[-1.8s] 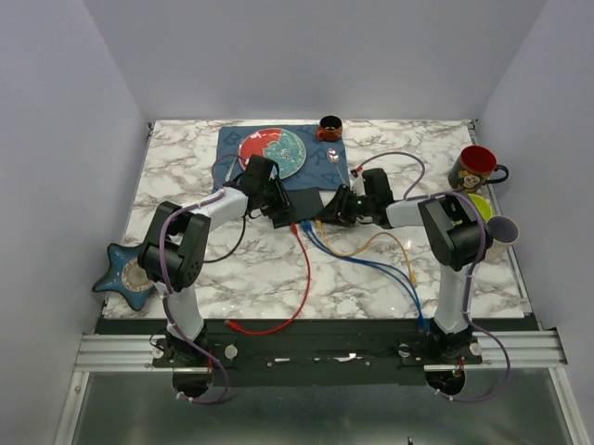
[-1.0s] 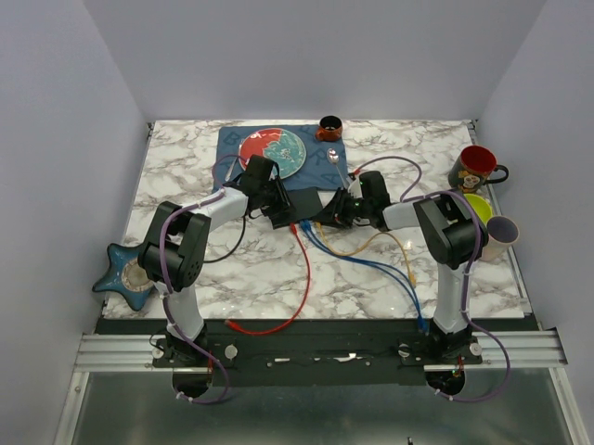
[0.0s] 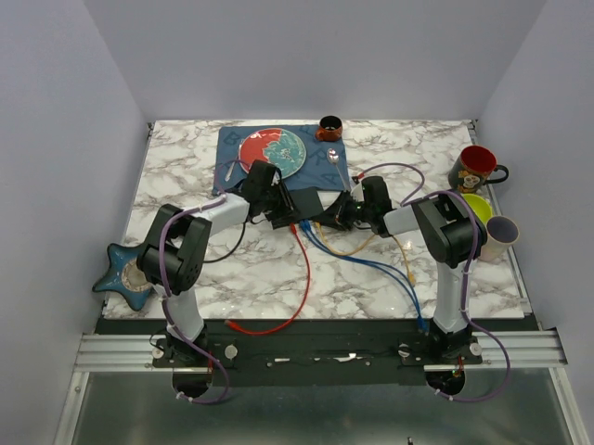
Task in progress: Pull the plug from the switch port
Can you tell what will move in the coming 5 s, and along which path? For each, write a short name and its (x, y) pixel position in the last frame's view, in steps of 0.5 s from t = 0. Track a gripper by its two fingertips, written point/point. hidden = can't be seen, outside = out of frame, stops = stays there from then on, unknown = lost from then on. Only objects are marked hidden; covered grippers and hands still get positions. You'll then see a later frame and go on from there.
yellow network cable: (373, 243) (373, 243) (371, 242) (372, 231) (375, 230) (376, 236) (267, 202) (186, 220) (190, 231) (163, 242) hidden
robot's left gripper: (293, 217)/(301, 213) (307, 227)/(315, 224) (309, 225)/(316, 221) (303, 215)/(322, 206) (334, 233)/(356, 236) (349, 239)/(349, 239) (263, 212)/(263, 212) (180, 231)/(180, 231) (161, 242)/(182, 218) (230, 223)/(252, 206) (278, 207)/(286, 202)
robot's right gripper: (315, 221)/(316, 222) (316, 221)/(317, 222) (319, 230)/(320, 230) (330, 197)/(330, 197) (333, 206)/(334, 207) (332, 211)/(336, 213) (350, 197)/(359, 200) (346, 213)/(355, 218) (343, 218)/(352, 222) (330, 224)/(339, 228) (319, 220)/(326, 224)

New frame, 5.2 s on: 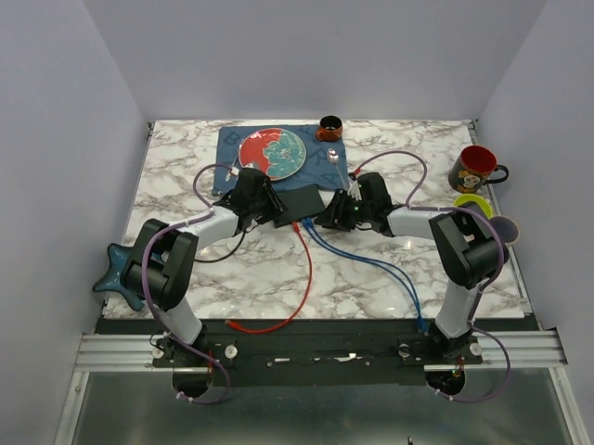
blue network cable: (378, 264) (378, 264) (378, 264) (378, 264) (378, 264) (378, 264) (378, 264) (378, 264) (378, 264) (382, 263) (391, 263)
robot's left gripper: (279, 214)/(287, 209) (282, 209)/(291, 204) (279, 208)/(289, 203) (288, 210)/(297, 205) (289, 209)/(299, 204) (290, 209)/(300, 204) (291, 209)/(300, 204) (292, 211)/(300, 206) (297, 221)/(304, 216) (303, 222)/(310, 217) (303, 220)/(309, 214)
robot's right gripper: (315, 222)/(322, 226) (311, 224)/(317, 227) (306, 232)/(313, 236) (305, 217)/(311, 221) (308, 221)/(314, 225) (306, 220)/(310, 223) (306, 221)/(308, 223) (308, 222)/(309, 223) (308, 222)/(309, 223) (311, 223)/(312, 224) (315, 232)/(316, 233)

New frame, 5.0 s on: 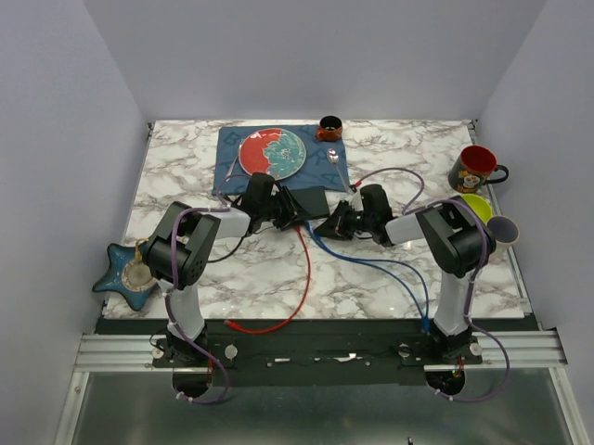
yellow network cable: (163, 246) (180, 239) (180, 239) (180, 239) (180, 239) (180, 239) (180, 239) (180, 239) hidden (180, 239) (180, 239)
blue network cable: (391, 263) (387, 260) (381, 277) (372, 296) (288, 265) (226, 248) (217, 250) (202, 252) stops
blue network cable: (377, 267) (377, 267) (377, 267) (377, 267) (368, 279) stops
robot's left gripper: (303, 220)/(309, 214) (300, 210)/(314, 204) (338, 239)/(357, 241) (352, 242)/(352, 242) (260, 200)/(260, 200) (194, 199)/(194, 199) (157, 208)/(180, 186) (244, 193)/(267, 180) (276, 203)/(293, 195) (281, 206)/(297, 199) (282, 204)/(298, 198)
robot's right gripper: (315, 232)/(316, 233) (335, 198)/(336, 198) (338, 212)/(339, 213) (334, 216)/(340, 219) (353, 200)/(366, 206) (350, 205)/(363, 211) (347, 211)/(360, 216) (330, 228)/(342, 232) (312, 220)/(320, 224) (308, 223)/(314, 226) (307, 218)/(312, 222)

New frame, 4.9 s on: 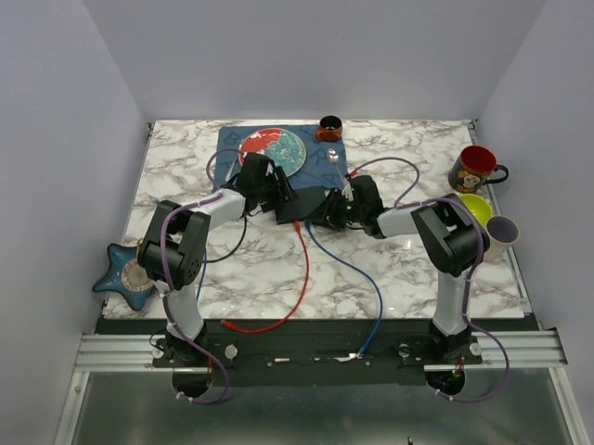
blue network cable: (368, 279) (368, 279) (368, 279) (368, 279) (368, 279) (368, 279) (370, 280) (382, 285) (388, 278) (399, 289) (396, 293)
robot's left gripper: (282, 204)/(298, 198) (283, 204)/(297, 198) (283, 204)/(297, 198) (283, 204)/(297, 198) (284, 204)/(298, 198) (294, 218)/(307, 211) (301, 224)/(313, 217) (303, 220)/(315, 213) (302, 216)/(320, 209) (335, 243)/(353, 247) (353, 240)/(357, 240)
robot's right gripper: (308, 218)/(313, 222) (306, 219)/(309, 223) (305, 219)/(309, 223) (306, 218)/(309, 222) (308, 220)/(308, 221) (308, 221)/(309, 222) (309, 222)/(309, 222) (314, 234)/(314, 235) (327, 203)/(327, 203) (335, 217)/(335, 217) (339, 226)/(339, 226)

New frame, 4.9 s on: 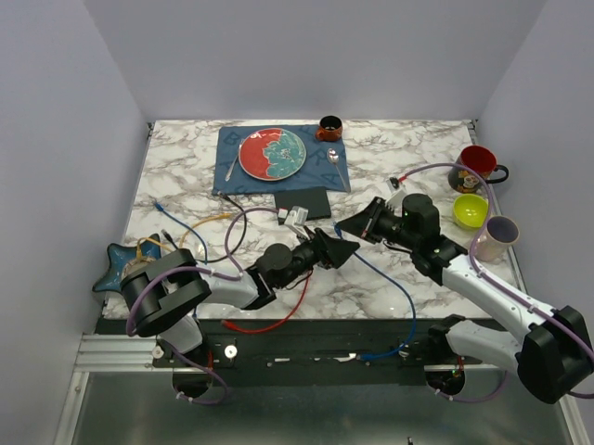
blue network cable: (402, 298) (379, 281) (316, 247) (225, 219) (192, 230) stops
robot's left gripper: (348, 240)/(359, 243) (353, 242)/(353, 242) (253, 205)/(253, 205) (168, 176)/(169, 175) (195, 199)/(212, 177) (272, 216)/(284, 209) (283, 206)/(292, 201) (285, 206)/(294, 201) (286, 206)/(293, 202) stops
robot's right gripper: (339, 224)/(339, 225) (337, 223)/(343, 226) (354, 203)/(365, 207) (347, 213)/(358, 217) (338, 218)/(348, 222) (313, 226)/(322, 231) (301, 221)/(310, 226) (299, 221)/(307, 226) (298, 218)/(304, 222) stops

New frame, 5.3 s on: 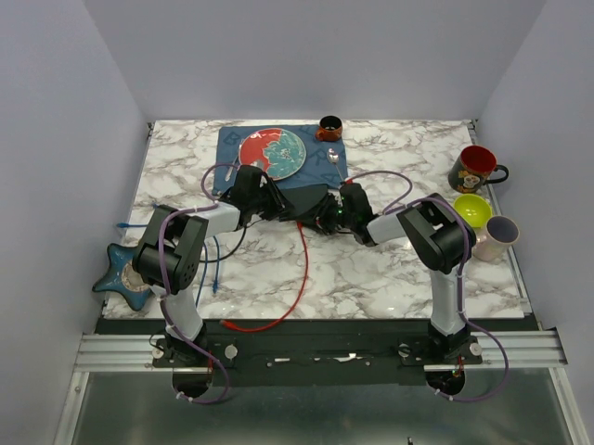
black network switch: (303, 203) (303, 203) (304, 204) (307, 209) (310, 217) stops
red network cable: (295, 299) (295, 299) (297, 300) (302, 304) (308, 310) stops
robot's left gripper: (287, 211)/(293, 207) (287, 212)/(293, 209) (285, 226)/(291, 222) (286, 238)/(292, 234) (292, 227)/(298, 223) (297, 226)/(303, 222) (299, 227)/(305, 223) (301, 229)/(307, 225) (303, 229)/(309, 226) (304, 231)/(310, 227) (299, 244)/(305, 240)
robot's right gripper: (299, 218)/(302, 222) (301, 219)/(302, 220) (301, 220)/(302, 221) (307, 230)/(308, 231) (314, 241)/(315, 241) (311, 239)/(315, 243) (312, 240)/(314, 242) stops

